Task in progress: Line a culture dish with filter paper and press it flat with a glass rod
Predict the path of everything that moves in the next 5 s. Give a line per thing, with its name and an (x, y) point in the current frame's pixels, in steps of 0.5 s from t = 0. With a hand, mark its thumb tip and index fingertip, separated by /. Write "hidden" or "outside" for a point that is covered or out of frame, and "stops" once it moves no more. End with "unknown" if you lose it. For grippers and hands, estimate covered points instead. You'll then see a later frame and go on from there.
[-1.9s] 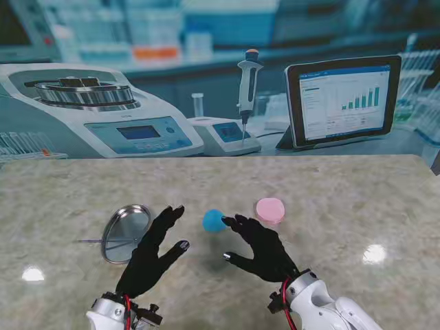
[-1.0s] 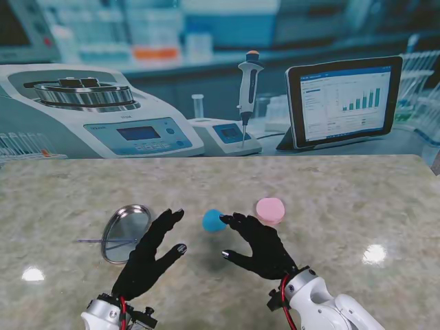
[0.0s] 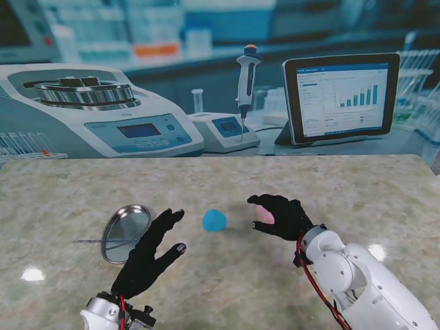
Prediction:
pink dish lid: (270, 209) (270, 209) (270, 209) (270, 209) (269, 209) (270, 209) (270, 209) (270, 208) (269, 206) (264, 214) (257, 234)
left robot hand: (184, 246)/(183, 210) (181, 245)/(181, 209) (178, 244)/(177, 210) stops
right robot hand: (252, 224)/(247, 201) (261, 217)/(255, 199) (262, 221)/(254, 197) (264, 224)/(253, 200) (265, 225)/(252, 202) (266, 224)/(252, 204) (266, 223)/(252, 205) (266, 222)/(252, 205) (265, 221)/(251, 203) (261, 229)/(245, 211) (255, 250)/(237, 232)

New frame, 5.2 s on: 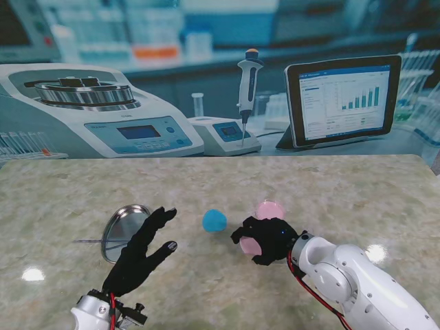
pink dish lid: (255, 243) (248, 264) (243, 277) stops
left robot hand: (175, 244)/(175, 210) (178, 247)/(178, 212) (179, 248)/(179, 213) (179, 250)/(179, 214) (179, 250)/(180, 214) (181, 250)/(182, 215) (183, 252)/(186, 217) (181, 250)/(185, 216) stops
right robot hand: (253, 259)/(234, 241) (247, 281)/(227, 264) (244, 295)/(221, 280) (242, 301)/(217, 282) (240, 308)/(213, 276) (235, 287)/(213, 255) (228, 252)/(214, 223) (222, 232)/(210, 208) (215, 235)/(207, 209) stops

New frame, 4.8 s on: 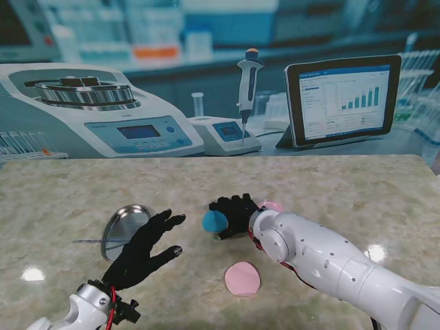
blue filter paper: (214, 221) (214, 221) (214, 220) (213, 220) (214, 219) (216, 217) (217, 213) (219, 207) (238, 204) (259, 202) (268, 201)
right robot hand: (217, 237)/(210, 208) (215, 235)/(210, 206) (215, 234)/(210, 207) (215, 232)/(210, 209) (216, 228)/(211, 211) (218, 222)/(214, 210) (217, 214)/(212, 206) (219, 207)/(214, 200) (239, 204)/(234, 198) (260, 202)/(255, 196) (267, 200)/(263, 195)

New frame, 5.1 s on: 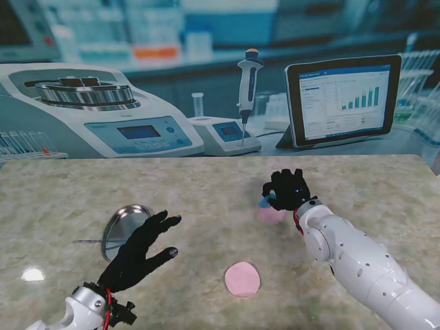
blue filter paper: (269, 201) (268, 201) (269, 203) (269, 206) (270, 206) (270, 207) (270, 208) (269, 210) (269, 210) (269, 210) hidden
right robot hand: (268, 200)/(264, 195) (268, 201)/(264, 197) (269, 203)/(266, 200) (269, 208)/(266, 201) (269, 212)/(266, 198) (270, 214)/(267, 196) (270, 217)/(269, 194) (270, 218)/(269, 192) (265, 209)/(267, 181) (253, 208)/(252, 177) (228, 221)/(231, 186)

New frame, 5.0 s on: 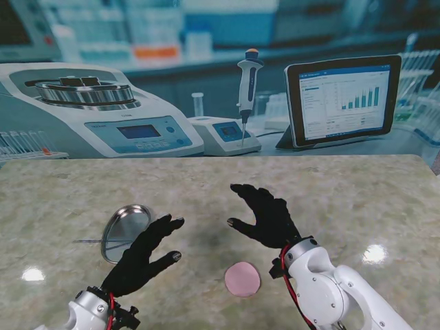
left robot hand: (179, 255)/(184, 219) (182, 252)/(184, 216) (181, 247)/(181, 213) (162, 241)/(162, 210) (128, 236)/(126, 208) (104, 243)/(106, 218) (97, 243)/(102, 223) (97, 245)/(99, 230) (96, 247)/(97, 236) (97, 246)/(97, 239) (97, 244)/(96, 240)
right robot hand: (228, 221)/(231, 186) (219, 237)/(221, 203) (218, 248)/(219, 215) (220, 250)/(220, 216) (222, 247)/(223, 214) (224, 246)/(226, 212) (223, 247)/(225, 213) (222, 248)/(224, 213) stops

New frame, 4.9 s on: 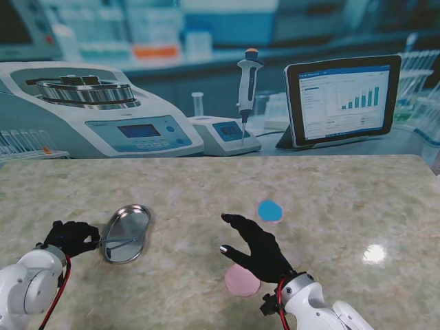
thin glass rod: (106, 241) (104, 239) (102, 237) (100, 237) (100, 232) (103, 227) (121, 225) (152, 230) (170, 235) (177, 242) (183, 245)
left robot hand: (98, 244)/(97, 240) (96, 243)/(94, 239) (95, 241)/(93, 237) (91, 239)/(89, 234) (92, 234)/(89, 228) (95, 230)/(92, 224) (111, 229)/(109, 223) (143, 234)/(140, 227) (160, 239)/(158, 231) (167, 246)/(165, 238) (172, 248)/(170, 241)
right robot hand: (221, 248)/(221, 215) (220, 248)/(221, 216) (219, 248)/(220, 216) (219, 249)/(219, 217) (219, 249)/(219, 216) (219, 248)/(220, 216) (223, 246)/(224, 214) (226, 247)/(223, 216) (230, 252)/(215, 230) (219, 261)/(203, 241) (210, 268)/(193, 252)

